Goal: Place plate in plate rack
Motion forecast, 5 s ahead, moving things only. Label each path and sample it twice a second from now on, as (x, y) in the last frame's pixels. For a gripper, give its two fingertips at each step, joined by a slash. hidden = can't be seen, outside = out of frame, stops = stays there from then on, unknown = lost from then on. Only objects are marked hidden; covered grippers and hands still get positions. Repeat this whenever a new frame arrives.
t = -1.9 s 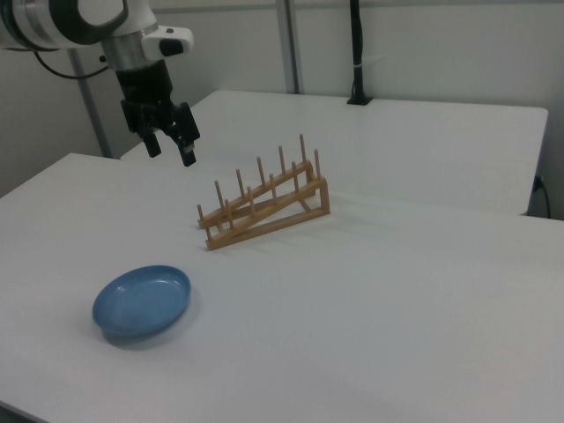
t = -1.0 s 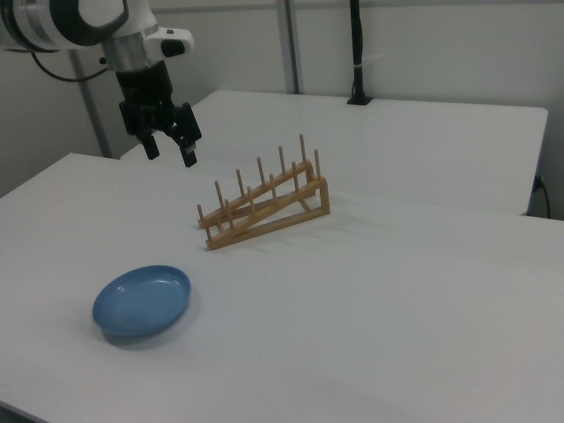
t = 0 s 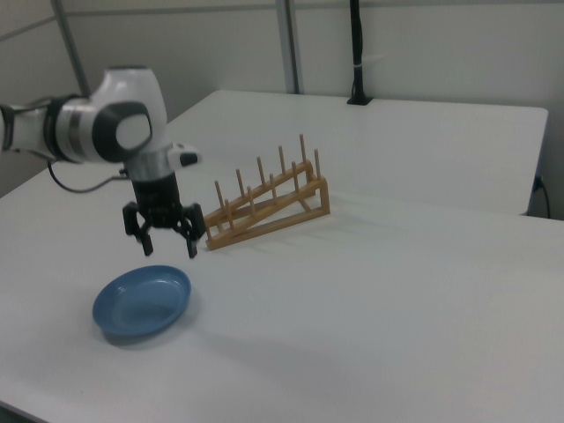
blue plate: (142, 301) (142, 301) (143, 302) (143, 302) (145, 299) (155, 271) (166, 239) (188, 176) (214, 135) (241, 122) (260, 119)
gripper: (193, 256)/(152, 254) (192, 290)/(169, 288) (188, 299)/(172, 298) (192, 295)/(175, 294) (195, 302)/(178, 300) (194, 294)/(191, 294) (205, 230)/(203, 230) (216, 160)/(214, 160) (242, 109)/(240, 109) (265, 112)/(263, 112) (274, 112)/(273, 112)

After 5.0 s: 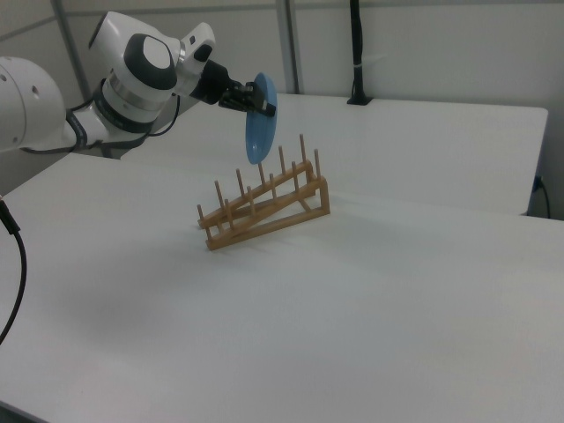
blue plate: (261, 118) (253, 128) (249, 136) (251, 138) (252, 140) (255, 149) (261, 168) stops
gripper: (274, 112)/(273, 112) (273, 123)/(271, 124) (265, 129)/(263, 129) (268, 126)/(267, 127) (269, 127)/(267, 127) (272, 137)/(270, 138) (280, 134)/(265, 140) (274, 126)/(251, 134) (247, 132)/(226, 133) (209, 153)/(186, 146) (175, 166)/(142, 162)

